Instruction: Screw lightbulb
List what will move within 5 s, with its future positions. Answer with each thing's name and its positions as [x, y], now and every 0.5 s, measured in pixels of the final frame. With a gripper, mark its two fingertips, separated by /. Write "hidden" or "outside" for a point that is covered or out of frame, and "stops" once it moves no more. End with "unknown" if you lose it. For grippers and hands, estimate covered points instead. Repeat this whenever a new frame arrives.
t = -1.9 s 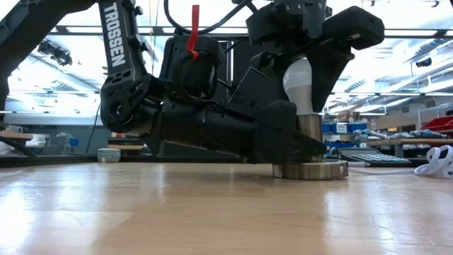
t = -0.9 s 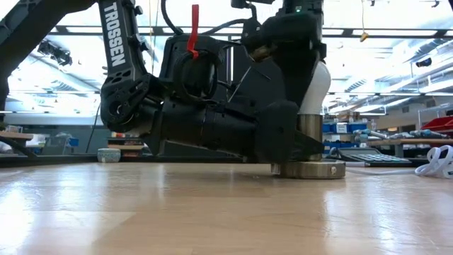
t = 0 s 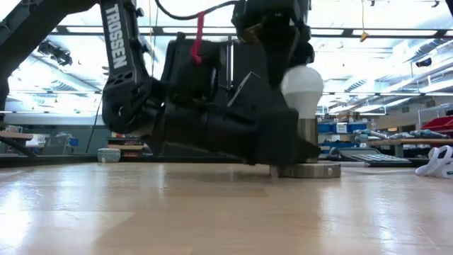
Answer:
white lightbulb: [302, 91] [304, 91] [303, 92] [303, 92] [302, 92] [298, 91] [294, 89] [294, 89] [299, 91] [300, 91] [315, 80]
metal lamp socket with round base: [304, 154] [305, 154] [305, 154] [304, 154] [304, 153] [304, 152] [304, 151] [304, 151] [304, 153] [305, 153] [317, 153]
robot's left gripper: [304, 150]/[318, 150] [303, 153]/[318, 153] [302, 154]/[317, 155] [303, 153]/[317, 154] [302, 153]/[317, 153] [302, 152]/[316, 151] [302, 152]/[317, 152] [302, 151]/[316, 151] [302, 152]/[317, 152] [302, 154]/[316, 154] [322, 155]/[332, 155]
robot's right gripper: [274, 88]/[284, 96] [288, 78]/[295, 87] [305, 34]/[307, 38] [331, 94]/[338, 98] [292, 111]/[307, 114] [266, 116]/[283, 116] [282, 99]/[295, 102] [270, 98]/[284, 101] [266, 96]/[282, 99] [268, 96]/[281, 98] [281, 90]/[283, 100]

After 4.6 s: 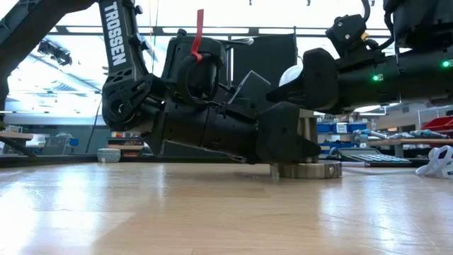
white lightbulb: [300, 91] [319, 78] [329, 69] [325, 67] [323, 68] [314, 84] [309, 86] [305, 87] [307, 85] [309, 83] [311, 76]
metal lamp socket with round base: [305, 153] [320, 153] [330, 152] [331, 151] [331, 152] [320, 152] [314, 152] [310, 152] [314, 152] [317, 152] [326, 152]
robot's left gripper: [303, 154]/[317, 154] [327, 153]/[336, 154] [337, 150]/[340, 149] [337, 151]/[340, 150] [335, 151]/[339, 150] [320, 151]/[332, 150] [313, 154]/[327, 152] [306, 155]/[321, 154] [306, 155]/[321, 154] [315, 156]/[329, 156] [321, 153]/[334, 153]
robot's right gripper: [268, 96]/[282, 98] [289, 86]/[286, 97] [316, 69]/[287, 90] [314, 71]/[282, 97] [304, 88]/[294, 103] [277, 92]/[294, 100] [272, 90]/[294, 95] [267, 96]/[288, 101] [267, 100]/[284, 103] [270, 109]/[279, 113] [278, 102]/[279, 107]

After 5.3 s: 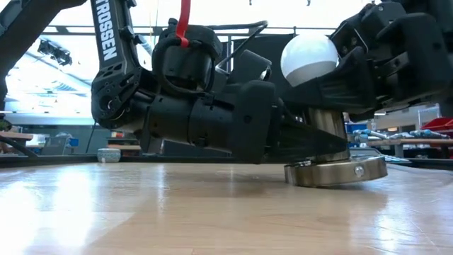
white lightbulb: [312, 69] [325, 69] [316, 74] [309, 79] [306, 81] [302, 84] [300, 85] [303, 85] [304, 84] [311, 77] [319, 70]
metal lamp socket with round base: [333, 152] [331, 154] [325, 154] [319, 153] [315, 152] [311, 151] [309, 151] [309, 151] [311, 152] [319, 152] [328, 152]
robot's left gripper: [331, 155]/[341, 156] [331, 158]/[341, 159] [324, 156]/[336, 157] [312, 149]/[327, 147] [312, 152]/[327, 150] [307, 153]/[323, 150] [306, 153]/[322, 150] [306, 154]/[322, 151] [307, 154]/[323, 152] [317, 153]/[331, 153] [331, 153]/[343, 156]
robot's right gripper: [281, 96]/[274, 104] [306, 97]/[290, 115] [318, 82]/[316, 96] [280, 83]/[295, 94] [275, 91]/[293, 100] [271, 86]/[295, 97] [267, 95]/[291, 102] [273, 96]/[289, 100] [272, 97]/[287, 100] [269, 97]/[280, 98] [285, 84]/[281, 94]

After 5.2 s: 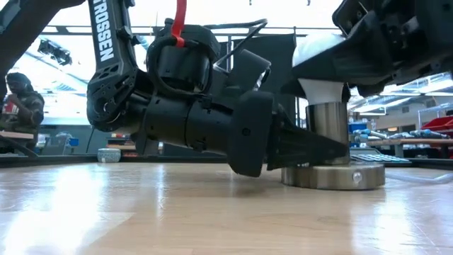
white lightbulb: [321, 67] [316, 20] [304, 8] [306, 43] [306, 72] [309, 80] [310, 80] [309, 81] [308, 81] [315, 80] [315, 80]
metal lamp socket with round base: [331, 152] [344, 89] [350, 67] [342, 126] [324, 147] [317, 152] stops
robot's left gripper: [334, 150]/[344, 152] [348, 90]/[352, 80] [350, 64]/[348, 49] [343, 117]/[351, 110] [321, 146]/[335, 144] [314, 152]/[328, 151] stops
robot's right gripper: [289, 77]/[279, 91] outside/[283, 32] [326, 9]/[284, 45] [347, 63]/[328, 90] [365, 58]/[353, 78] [364, 65]/[345, 80] [335, 73]/[326, 91] [320, 101]/[318, 113] [305, 108]/[314, 118] [301, 97]/[312, 105] [304, 94]/[315, 106]

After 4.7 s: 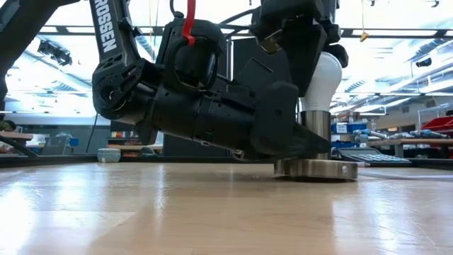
white lightbulb: [319, 79] [312, 80] [314, 81] [311, 81] [312, 81] [311, 81] [310, 80] [310, 79] [309, 78] stops
robot's right gripper: [302, 96]/[316, 105] [299, 92]/[312, 106] [297, 96]/[323, 106] [288, 96]/[330, 105] [294, 96]/[332, 103] [299, 96]/[327, 104] [317, 92]/[315, 104] [336, 94]/[301, 103] [341, 99]/[296, 101] [329, 101]/[285, 96] [325, 100]/[278, 94]

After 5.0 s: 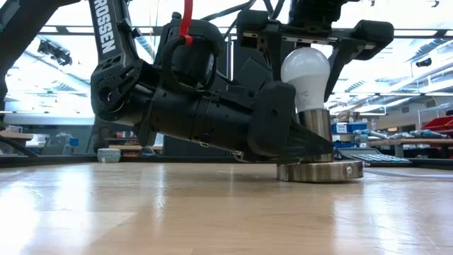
robot's right gripper: [325, 100]/[278, 94] [319, 99]/[271, 92] [340, 101]/[304, 91] [336, 102]/[325, 86] [344, 101]/[364, 82] [339, 100]/[371, 80] [340, 100]/[368, 79] [326, 104]/[342, 85] [332, 105]/[366, 86] [380, 96]/[428, 75] [377, 97]/[405, 81]

